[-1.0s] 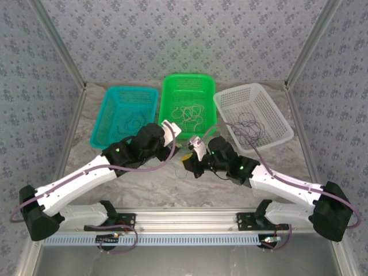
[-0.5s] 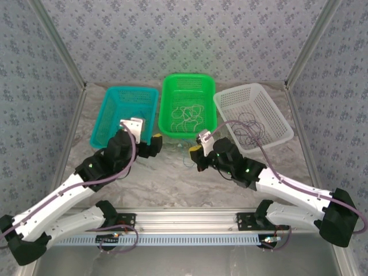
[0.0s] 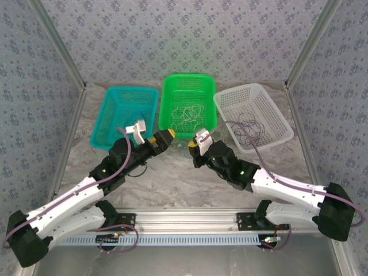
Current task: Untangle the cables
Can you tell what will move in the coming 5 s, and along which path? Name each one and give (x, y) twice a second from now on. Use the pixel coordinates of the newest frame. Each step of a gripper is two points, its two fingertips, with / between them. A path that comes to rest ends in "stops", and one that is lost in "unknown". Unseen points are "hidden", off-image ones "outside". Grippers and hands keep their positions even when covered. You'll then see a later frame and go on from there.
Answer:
thin blue cable: (186, 150) (187, 142) (187, 142) (189, 147) (186, 151) (186, 149) (187, 139) (185, 138) (182, 140) (177, 144) (171, 148)
robot's left gripper: (163, 138)/(173, 132) (180, 135)/(179, 124) (185, 135)/(184, 123) (189, 130)/(189, 124) (181, 125)/(181, 125) (168, 132)/(172, 125) (180, 133)/(181, 121) (184, 131)/(184, 119) (182, 128)/(182, 117) (182, 126)/(182, 119) (172, 120)/(172, 120)
robot's right gripper: (190, 144)/(190, 144) (190, 138)/(190, 138) (189, 137)/(189, 136) (193, 141)/(194, 141) (190, 149)/(190, 148) (192, 144)/(193, 144) (191, 132)/(192, 131) (188, 126)/(189, 126) (187, 132)/(187, 132) (181, 143)/(182, 142) (178, 146)/(179, 145)

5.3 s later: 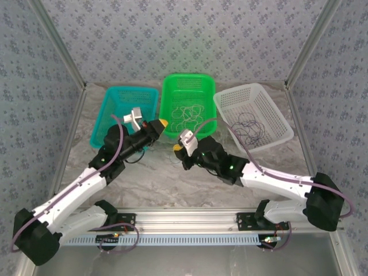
thin blue cable: (168, 150) (157, 142) (146, 133) (134, 125) stops
robot's left gripper: (166, 122)/(166, 122) (158, 116)/(158, 116) (137, 109)/(137, 109) (136, 113)/(136, 113) (120, 116)/(140, 112) (116, 116)/(137, 116) (115, 121)/(135, 122) (116, 124)/(135, 126) (114, 128)/(133, 130) (114, 128)/(131, 130) (110, 127)/(129, 127)
robot's right gripper: (174, 148)/(175, 148) (152, 156)/(159, 149) (172, 147)/(188, 137) (204, 150)/(223, 143) (224, 146)/(245, 144) (240, 126)/(262, 126) (250, 130)/(270, 132) (252, 125)/(272, 127) (249, 127)/(268, 129) stops

